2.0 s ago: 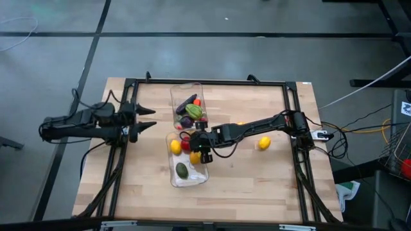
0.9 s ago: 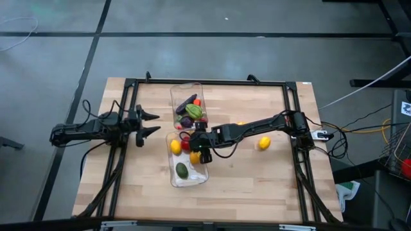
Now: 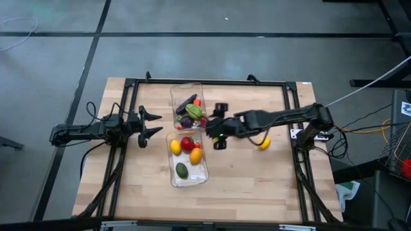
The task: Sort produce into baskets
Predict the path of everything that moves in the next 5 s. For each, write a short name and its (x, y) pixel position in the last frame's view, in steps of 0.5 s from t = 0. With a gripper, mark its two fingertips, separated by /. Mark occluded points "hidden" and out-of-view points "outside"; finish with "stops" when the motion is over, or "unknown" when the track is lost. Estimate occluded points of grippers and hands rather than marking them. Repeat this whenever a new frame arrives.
orange heirloom tomato: (240, 130) (240, 130) (240, 130) (240, 130) (240, 130) (239, 130) (238, 131) (234, 132) (227, 133) (217, 133) (208, 138)
robot's right gripper: (207, 131)/(208, 117) (236, 116)/(240, 104) (241, 122)/(245, 112) (239, 123)/(244, 114) (239, 132)/(245, 120) (237, 136)/(243, 124) (236, 136)/(241, 125) (232, 138)/(238, 128) (225, 137)/(230, 128) (217, 139)/(222, 129) (208, 142)/(212, 129)

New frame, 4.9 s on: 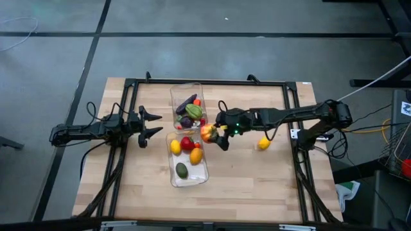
orange heirloom tomato: (209, 133) (201, 155) (196, 169) (196, 171) (194, 172) (194, 172) stops
robot's right gripper: (209, 140)/(213, 127) (200, 161)/(202, 146) (198, 177)/(197, 162) (197, 178)/(196, 163) (197, 179)/(196, 163) (196, 173)/(196, 157) (196, 176)/(193, 160) (197, 173)/(195, 156) (227, 158)/(227, 141) (249, 151)/(247, 134) (265, 150)/(262, 134)

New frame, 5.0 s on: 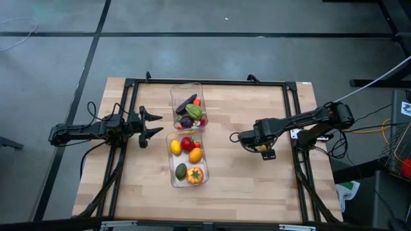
yellow lemon: (263, 144) (260, 146) (260, 146) (243, 144) (227, 141) (210, 143) (194, 148) (189, 153) (184, 157) (180, 158) (180, 158)
robot's right gripper: (265, 150)/(262, 134) (267, 149)/(263, 134) (266, 149)/(263, 135) (263, 149)/(261, 139) (240, 149)/(239, 138) (205, 146)/(205, 133) (193, 154)/(192, 142) (186, 159)/(186, 147) (187, 162)/(186, 148) (188, 160)/(185, 144) (198, 132)/(198, 115)

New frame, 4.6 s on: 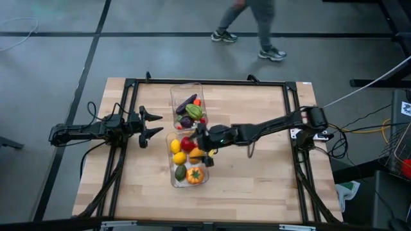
robot's right gripper: (188, 157)/(185, 139) (202, 127)/(202, 112) (218, 119)/(218, 110) (240, 121)/(241, 114) (258, 127)/(258, 121) (258, 133)/(257, 127) stops

